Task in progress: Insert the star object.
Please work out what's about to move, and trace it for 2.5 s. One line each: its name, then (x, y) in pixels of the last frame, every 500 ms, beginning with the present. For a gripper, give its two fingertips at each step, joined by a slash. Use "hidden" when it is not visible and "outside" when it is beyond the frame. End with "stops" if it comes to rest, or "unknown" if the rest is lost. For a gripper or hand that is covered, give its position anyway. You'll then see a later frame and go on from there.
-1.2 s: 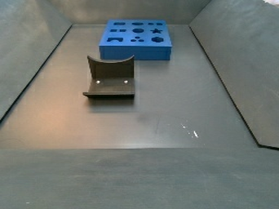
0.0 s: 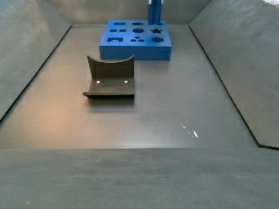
blue star-shaped peg: (155, 7) (156, 13) (157, 18) (159, 23) (159, 26) (160, 31)
robot gripper: (150, 4)/(162, 4) (151, 11)/(163, 11) (152, 16)/(164, 16) (154, 21)/(165, 21) (154, 26)/(165, 26) (154, 30)/(165, 30)

